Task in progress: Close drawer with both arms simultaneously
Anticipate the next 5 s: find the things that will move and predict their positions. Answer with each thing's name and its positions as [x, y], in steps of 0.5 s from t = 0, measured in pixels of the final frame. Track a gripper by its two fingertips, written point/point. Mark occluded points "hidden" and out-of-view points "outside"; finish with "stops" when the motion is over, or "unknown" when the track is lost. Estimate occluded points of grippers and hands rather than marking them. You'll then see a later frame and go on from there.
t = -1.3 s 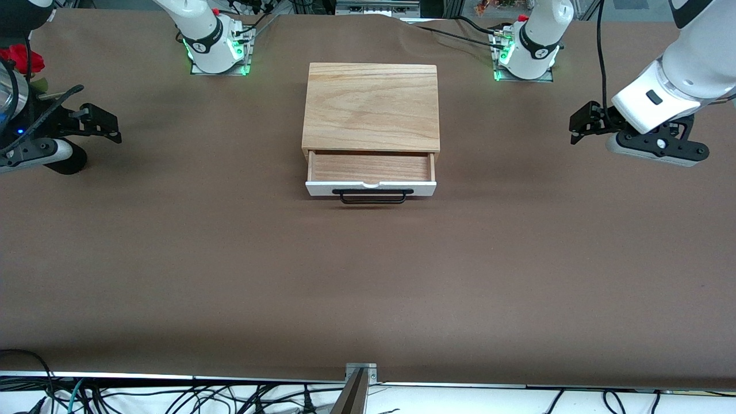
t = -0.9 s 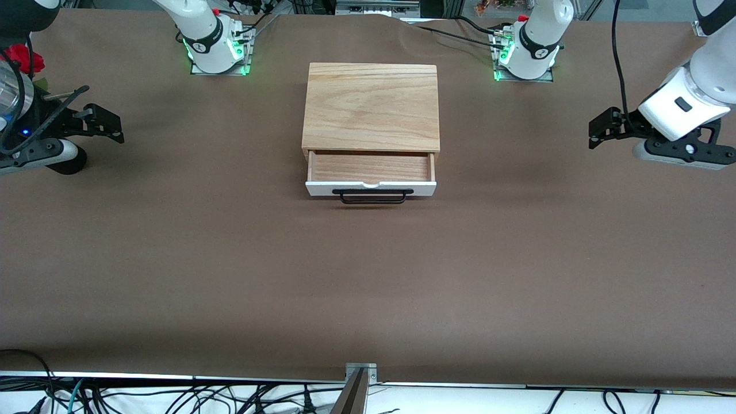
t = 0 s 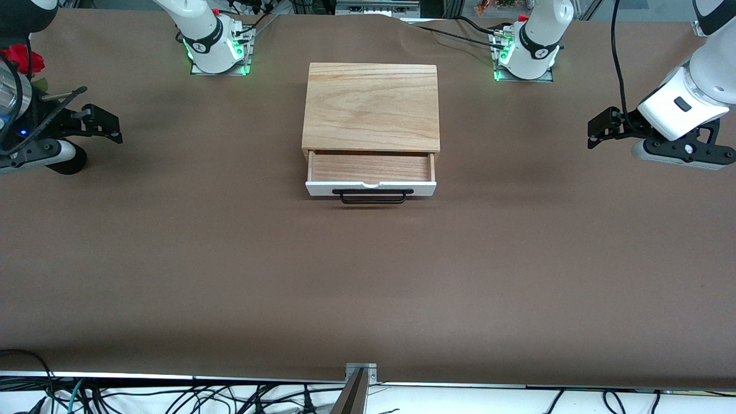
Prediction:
robot's left gripper: [589, 146]/[635, 153] [588, 146]/[634, 153] [594, 147]/[639, 153] [594, 147]/[639, 153] [594, 147]/[639, 153] [594, 147]/[639, 153] [594, 147]/[639, 154] [586, 147]/[631, 155] [543, 168]/[582, 179] [469, 205]/[502, 219] [436, 220]/[463, 230]
robot's right gripper: [72, 149]/[119, 140] [72, 149]/[118, 140] [71, 149]/[118, 140] [71, 149]/[118, 140] [71, 150]/[118, 140] [79, 150]/[125, 140] [110, 159]/[149, 147] [185, 169]/[216, 153] [252, 191]/[277, 177] [290, 203]/[312, 194] [316, 203]/[339, 195]

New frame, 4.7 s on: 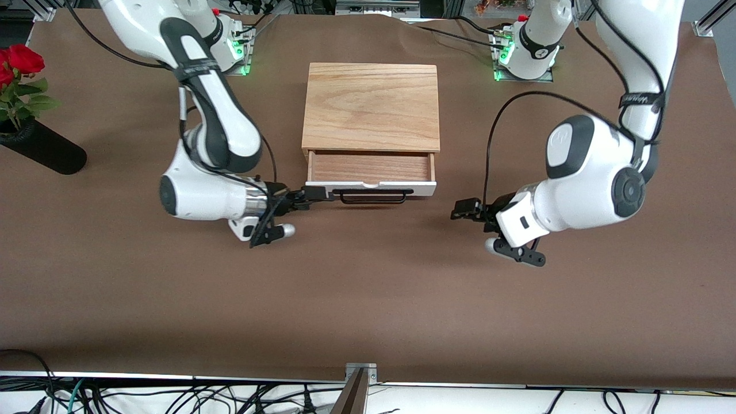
wooden drawer with white front: [371, 148] [371, 148] [371, 148] [370, 146] [370, 136] [371, 123] stops
robot's left gripper: [451, 215]/[481, 226] [417, 210]/[445, 222] [407, 204]/[434, 215] [403, 196]/[429, 207] [400, 184]/[427, 194] [402, 162]/[429, 173] [404, 157]/[431, 168] [413, 166]/[440, 176] [456, 198]/[486, 206] [513, 206]/[548, 214] [573, 167]/[620, 174]
robot's right gripper: [308, 206]/[331, 197] [314, 202]/[337, 194] [314, 197]/[337, 190] [313, 195]/[335, 188] [311, 184]/[333, 176] [310, 169]/[331, 162] [310, 163]/[331, 157] [309, 162]/[332, 154] [306, 162]/[329, 153] [224, 185]/[255, 171] [152, 171]/[192, 155]

